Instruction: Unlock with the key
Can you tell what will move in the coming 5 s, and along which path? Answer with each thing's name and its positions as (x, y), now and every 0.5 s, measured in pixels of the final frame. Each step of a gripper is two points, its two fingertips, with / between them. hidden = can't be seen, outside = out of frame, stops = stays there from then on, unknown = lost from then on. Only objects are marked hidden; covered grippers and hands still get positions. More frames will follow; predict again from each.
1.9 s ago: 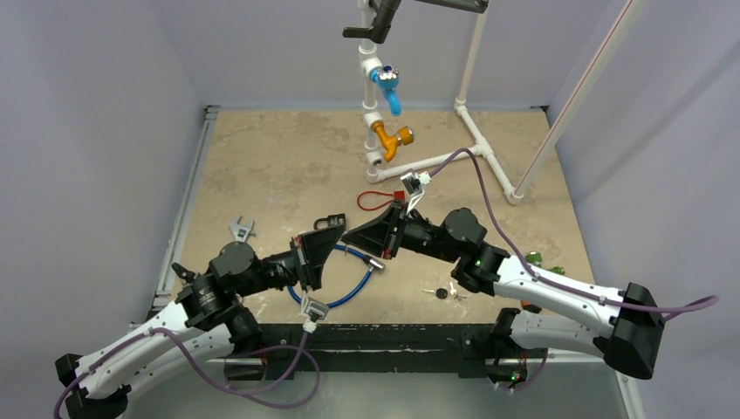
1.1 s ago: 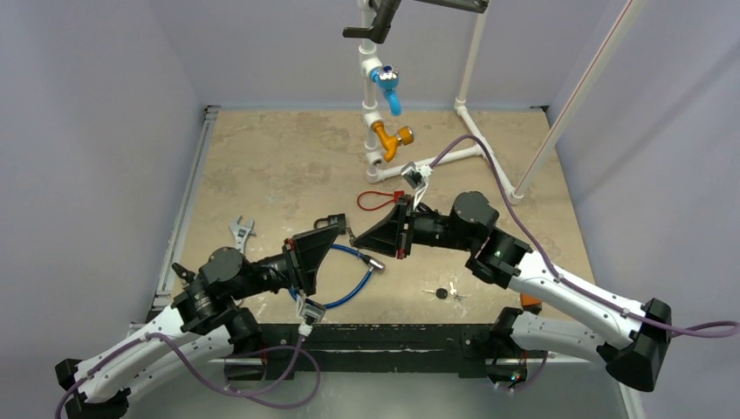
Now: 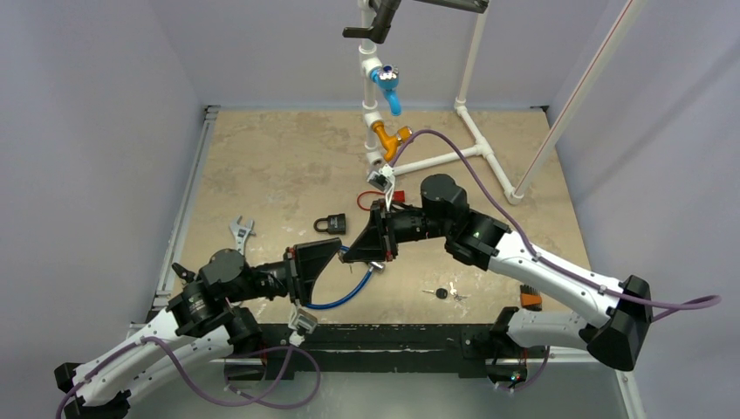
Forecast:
blue cable lock: (333, 277) (333, 277) (333, 277) (333, 277) (333, 277) (333, 277) (333, 277) (337, 273) (343, 268) (322, 262) (304, 259)
small silver keys on a ring: (348, 263) (346, 264) (346, 262) (360, 256) (389, 250) (406, 252) (423, 253) (427, 248) (421, 238) (397, 251) (375, 264)
robot's left gripper: (339, 244)/(339, 244) (338, 245)/(338, 245) (339, 244)/(339, 244) (338, 233)/(333, 234) (345, 232)/(334, 265) (366, 248)/(353, 277) (371, 249)/(362, 265) (366, 263)/(365, 264) (370, 235)/(369, 237) (325, 241)/(325, 243) (319, 234)/(319, 236)
robot's right gripper: (346, 258)/(346, 258) (342, 257)/(342, 255) (341, 258)/(341, 258) (358, 248)/(358, 248) (396, 256)/(396, 256) (415, 262)/(415, 262) (424, 255)/(424, 255) (429, 248)/(429, 248) (424, 229)/(424, 229) (393, 241)/(393, 241) (369, 260)/(369, 260)

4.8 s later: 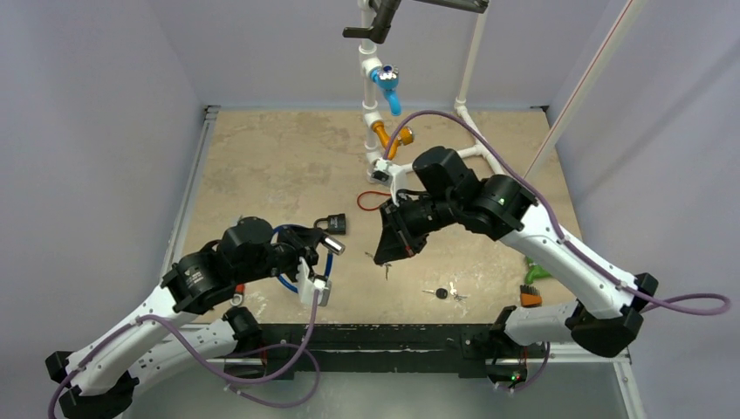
small silver keys on a ring: (379, 264) (369, 267) (359, 271) (357, 270) (355, 271) stops
robot's right gripper: (377, 259)/(377, 259) (360, 271)/(360, 271) (355, 269)/(355, 269) (352, 268)/(352, 268) (351, 268)/(351, 268) (350, 270)/(350, 270) (350, 269)/(350, 269) (349, 268)/(349, 268) (351, 266)/(351, 266) (348, 265)/(348, 265) (343, 263)/(343, 263)

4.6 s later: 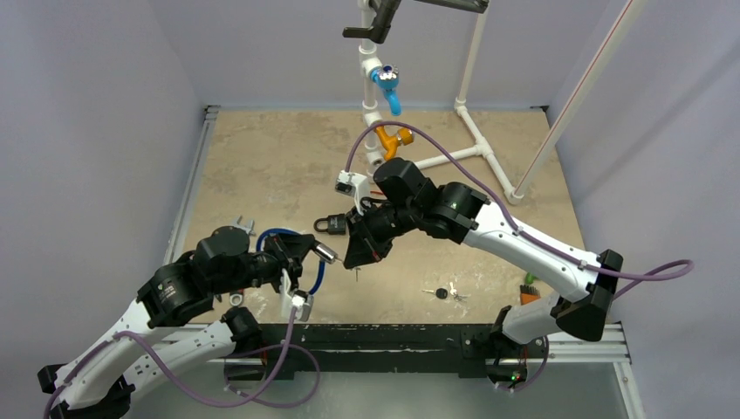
blue cable lock: (295, 262) (294, 253) (296, 247) (298, 247) (302, 250) (306, 255) (308, 256) (308, 256) (306, 254) stops
small silver keys on a ring: (351, 269) (350, 270) (352, 274) (354, 276) (356, 281) (358, 289) (358, 289) (358, 290) (357, 290) stops
robot's left gripper: (313, 242)/(312, 244) (313, 236)/(313, 238) (320, 241)/(319, 242) (320, 243)/(319, 245) (323, 250)/(323, 251) (328, 255)/(327, 256) stops
robot's right gripper: (347, 264)/(347, 264) (344, 264)/(344, 264) (349, 270)/(349, 270) (351, 272)/(351, 272) (354, 278)/(354, 278) (356, 287)/(356, 287) (357, 285)/(357, 285) (357, 286)/(357, 286) (355, 288)/(355, 288) (352, 283)/(352, 283) (347, 277)/(347, 277)

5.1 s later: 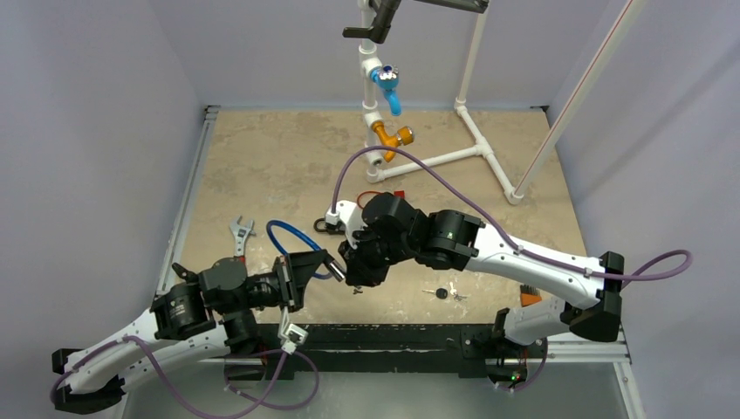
blue cable lock: (303, 250) (364, 311) (378, 332) (383, 345) (377, 349) (349, 293) (334, 268) stops
small silver keys on a ring: (354, 286) (346, 342) (353, 343) (356, 344) (354, 344) (344, 338) (338, 336) (336, 335) (335, 335) stops
robot's left gripper: (328, 260)/(327, 260) (335, 276)/(335, 276) (330, 257)/(330, 257) (313, 236)/(313, 238) (307, 230)/(307, 236) (306, 233)/(306, 237) (303, 236)/(304, 240) (301, 236)/(303, 249) (290, 233)/(298, 259) (291, 229)/(301, 260) (284, 225)/(299, 255)
robot's right gripper: (346, 278)/(347, 276) (311, 244)/(320, 226) (355, 277)/(367, 261) (390, 302)/(406, 293) (408, 326)/(413, 324) (375, 274)/(375, 273) (349, 231)/(349, 231) (349, 235)/(363, 221) (349, 324)/(353, 306) (338, 339)/(339, 323) (337, 331)/(337, 328)

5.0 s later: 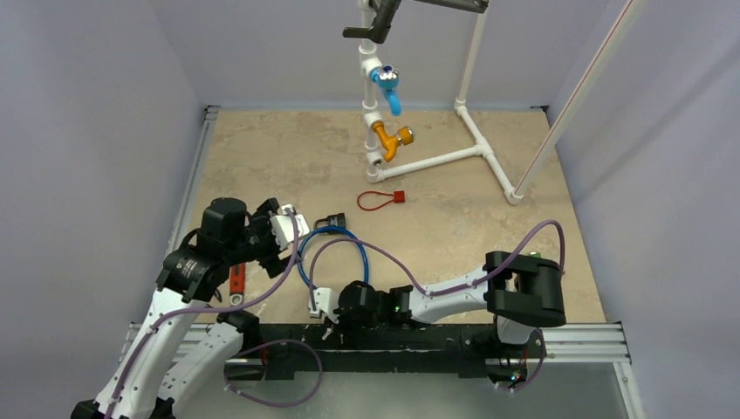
small silver keys on a ring: (332, 331) (336, 322) (339, 293) (338, 270) (336, 265) (338, 267) (337, 266) (335, 273) (332, 279) stops
robot's left gripper: (284, 225)/(299, 255) (287, 227)/(299, 259) (316, 242)/(317, 283) (332, 262)/(321, 297) (335, 264)/(322, 292) (331, 272)/(326, 283) (330, 274)/(330, 274) (331, 270)/(330, 272) (331, 270)/(327, 281) (330, 277)/(324, 291) (332, 271)/(332, 271)
robot's right gripper: (336, 330)/(336, 328) (336, 321)/(336, 321) (339, 285)/(339, 285) (342, 263)/(342, 263) (336, 258)/(336, 258) (341, 260)/(341, 260) (342, 259)/(342, 259) (338, 258)/(338, 258) (337, 262)/(337, 262) stops

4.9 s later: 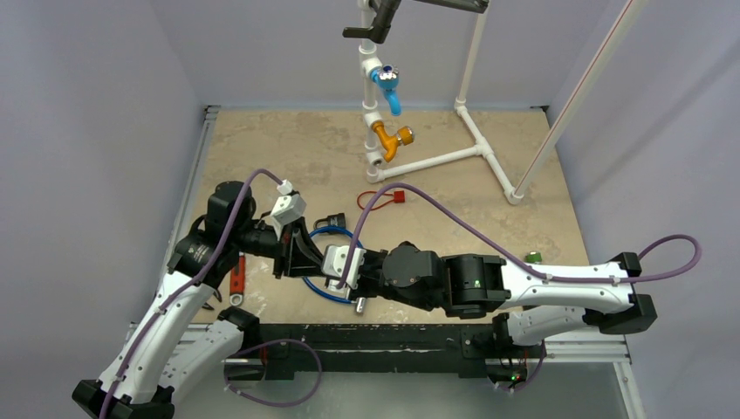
robot's left gripper: (331, 272)/(331, 273) (326, 270)/(326, 270) (320, 278)/(320, 278) (320, 276)/(320, 276) (318, 276)/(318, 276) (316, 277)/(316, 277) (319, 273)/(319, 273) (320, 273)/(320, 273) (322, 269)/(320, 280) (323, 255)/(323, 272) (324, 267)/(324, 270)
robot's right gripper: (334, 264)/(334, 264) (336, 275)/(340, 260) (333, 267)/(337, 250) (323, 278)/(324, 272) (319, 273)/(319, 271) (312, 273)/(313, 270) (311, 267)/(312, 264) (315, 264)/(315, 264) (331, 262)/(331, 262) (329, 256)/(329, 256) (325, 253)/(325, 253)

